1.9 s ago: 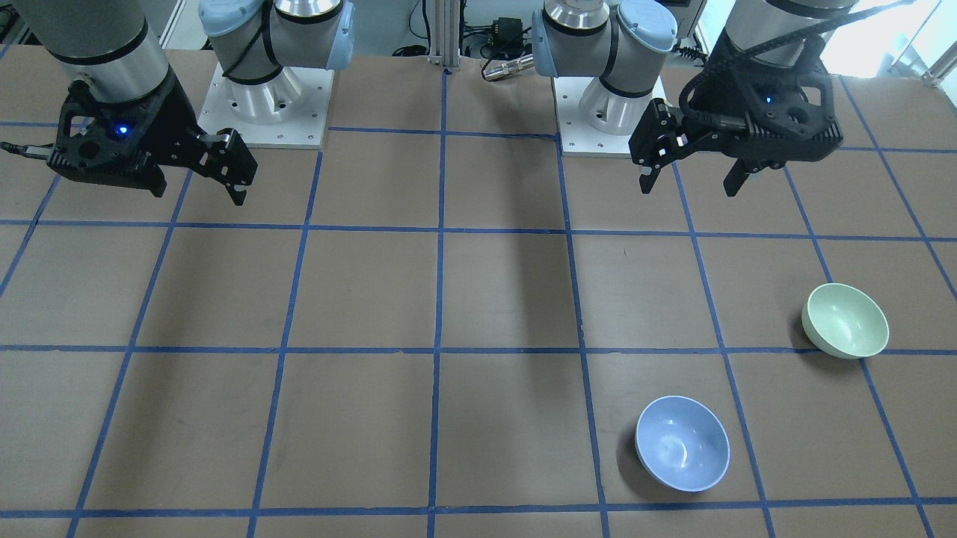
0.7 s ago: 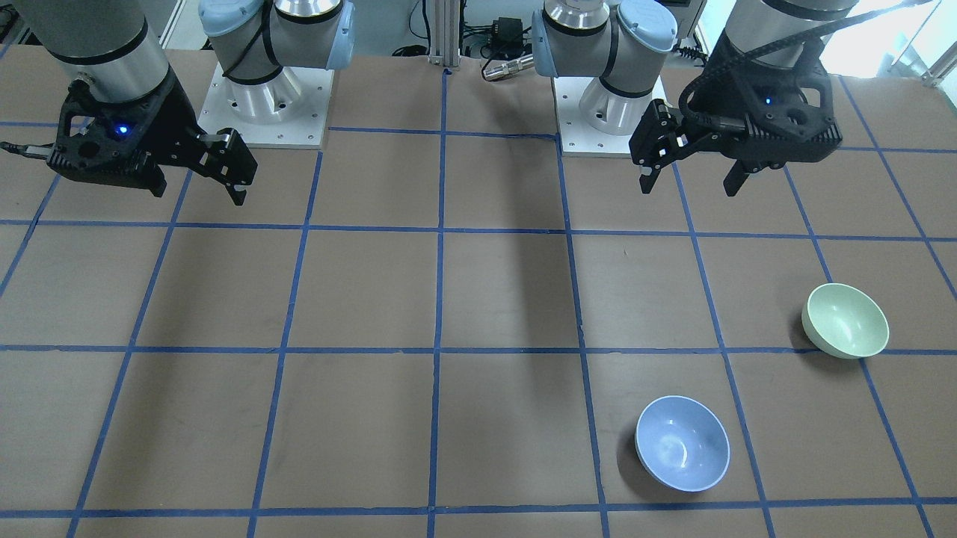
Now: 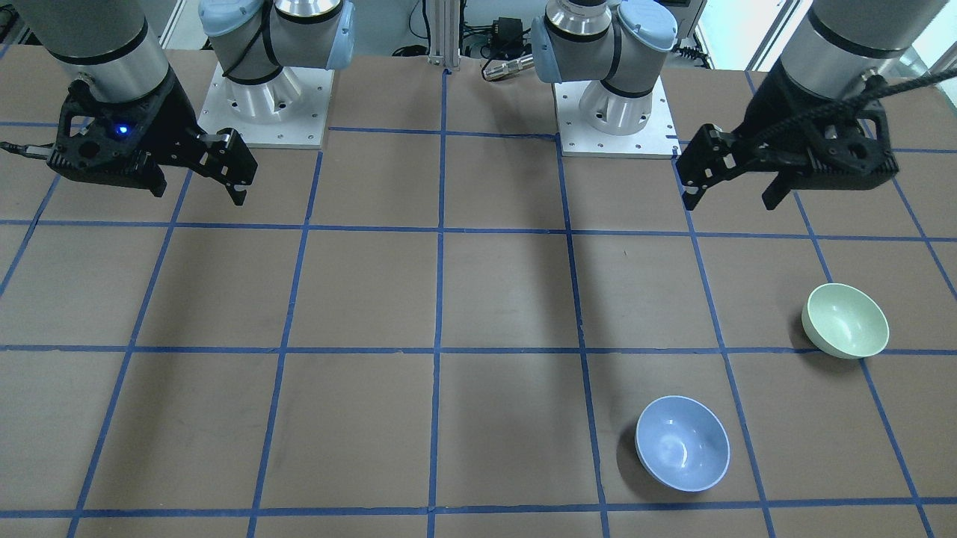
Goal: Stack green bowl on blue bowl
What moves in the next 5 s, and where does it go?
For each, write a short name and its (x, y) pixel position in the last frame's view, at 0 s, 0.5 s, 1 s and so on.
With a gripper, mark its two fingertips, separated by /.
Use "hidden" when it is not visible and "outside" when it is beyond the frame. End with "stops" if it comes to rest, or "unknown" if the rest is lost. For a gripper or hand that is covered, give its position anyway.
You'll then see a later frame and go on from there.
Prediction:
robot's left gripper: (760, 205)/(687, 205) (827, 227)/(764, 225) (873, 251)/(817, 249) (905, 278)/(854, 277) (910, 304)/(863, 300) (903, 328)/(858, 321) (884, 333)/(843, 325) (874, 335)/(835, 327) (861, 336)/(834, 329) (850, 335)/(840, 332) (856, 335)/(848, 333)

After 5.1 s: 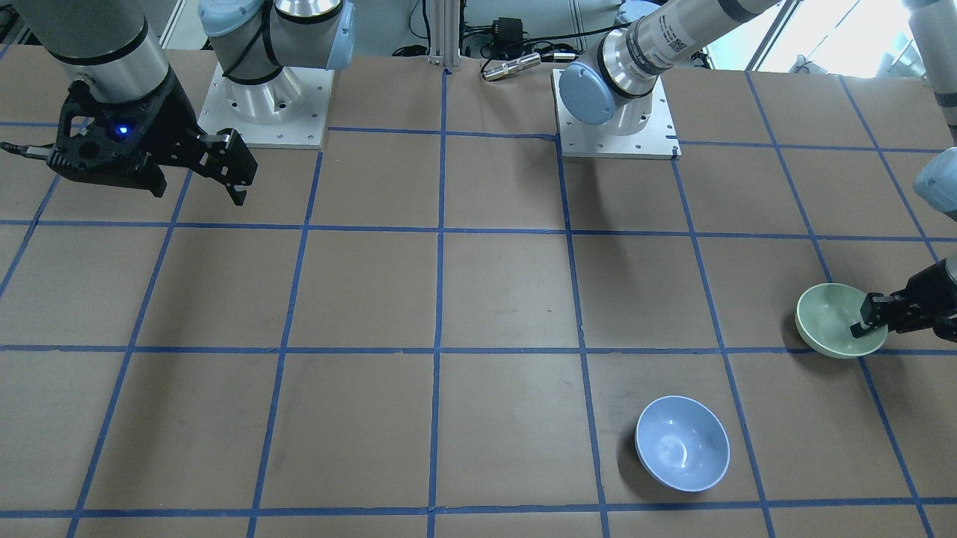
green bowl: (840, 321) (853, 319) (866, 317) (834, 339) (778, 372) (733, 409) (714, 435) (703, 438) (692, 441) stops
robot's left gripper: (858, 335)/(851, 333) (867, 326)/(863, 325) (889, 327)/(884, 326) (852, 353)/(847, 352) (782, 381)/(777, 380) (750, 421)/(745, 420) (733, 449)/(728, 448) (726, 450)/(722, 450) (724, 449)/(717, 448) (742, 446)/(707, 444) (745, 433)/(699, 430)

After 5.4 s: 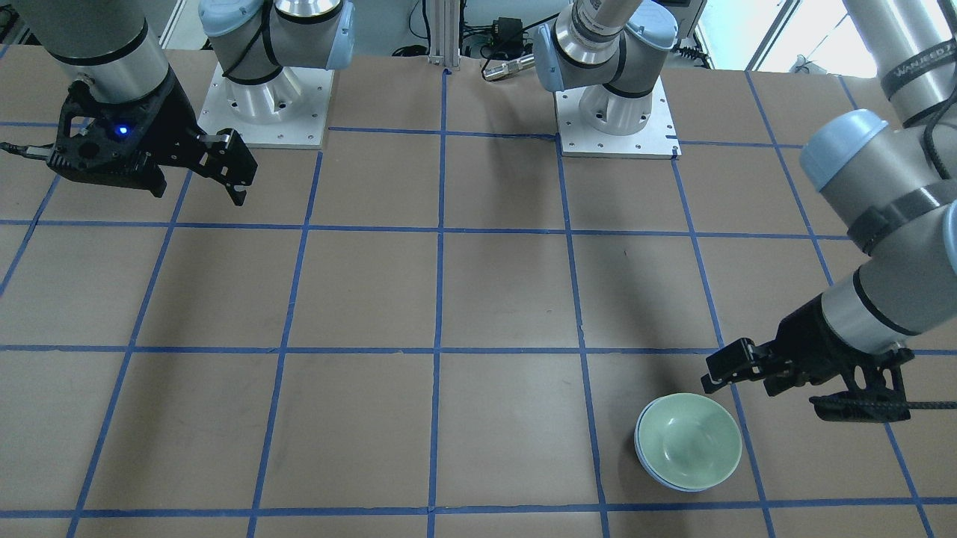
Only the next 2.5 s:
robot's left gripper: (760, 392)/(704, 389) (762, 311)/(696, 308) (724, 236)/(651, 231) (703, 198)/(631, 193) (723, 187)/(649, 186) (728, 194)/(653, 193)

